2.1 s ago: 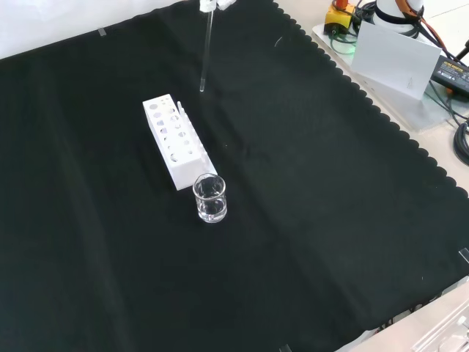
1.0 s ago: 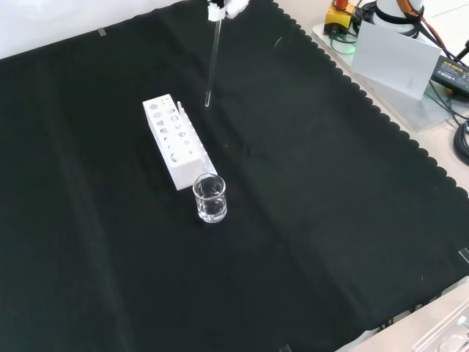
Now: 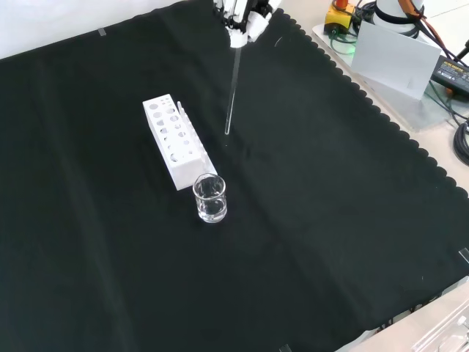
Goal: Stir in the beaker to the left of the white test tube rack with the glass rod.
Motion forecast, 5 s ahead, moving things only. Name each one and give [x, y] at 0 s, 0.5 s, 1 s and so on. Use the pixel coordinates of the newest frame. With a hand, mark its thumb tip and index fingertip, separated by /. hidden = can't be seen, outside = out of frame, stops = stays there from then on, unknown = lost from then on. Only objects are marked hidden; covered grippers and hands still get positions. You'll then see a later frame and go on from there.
clear glass rod: [233, 85] [236, 106] [230, 117] [223, 127] [215, 134] [212, 139] [209, 147] [214, 156] [222, 163] [213, 164] [204, 165]
five-fingered robot hand: [248, 38]/[237, 43] [251, 60]/[240, 67] [244, 72]/[234, 80] [236, 82]/[226, 90] [227, 90]/[217, 98] [222, 96]/[212, 104] [217, 106]/[207, 114] [220, 118]/[211, 127] [232, 125]/[223, 134] [221, 126]/[211, 135] [209, 127]/[200, 135]

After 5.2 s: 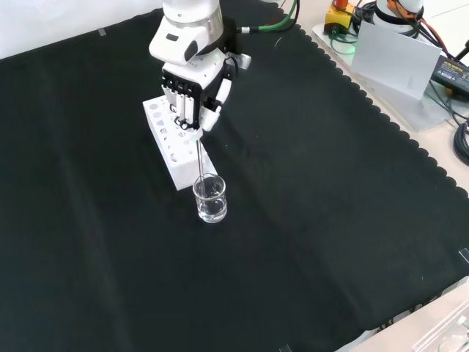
clear glass rod: [201, 166] [214, 169] [216, 179] [202, 176] [204, 169] [211, 168] [213, 176] [205, 174] [210, 167] [219, 170] [219, 179]
five-fingered robot hand: [204, 128]/[196, 136] [217, 132]/[208, 141] [222, 143]/[213, 153] [207, 140]/[197, 149] [208, 132]/[199, 141] [215, 131]/[206, 140] [219, 139]/[209, 148] [211, 136]/[202, 145] [216, 130]/[207, 139] [229, 133]/[219, 143] [230, 142]/[221, 152]

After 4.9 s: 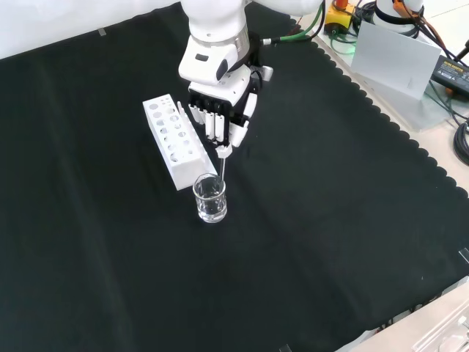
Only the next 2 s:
clear glass rod: [221, 180] [209, 173] [209, 171] [218, 173] [223, 175]
five-fingered robot hand: [234, 143]/[224, 153] [217, 136]/[207, 145] [219, 134]/[209, 144] [233, 137]/[223, 147] [241, 139]/[231, 149]

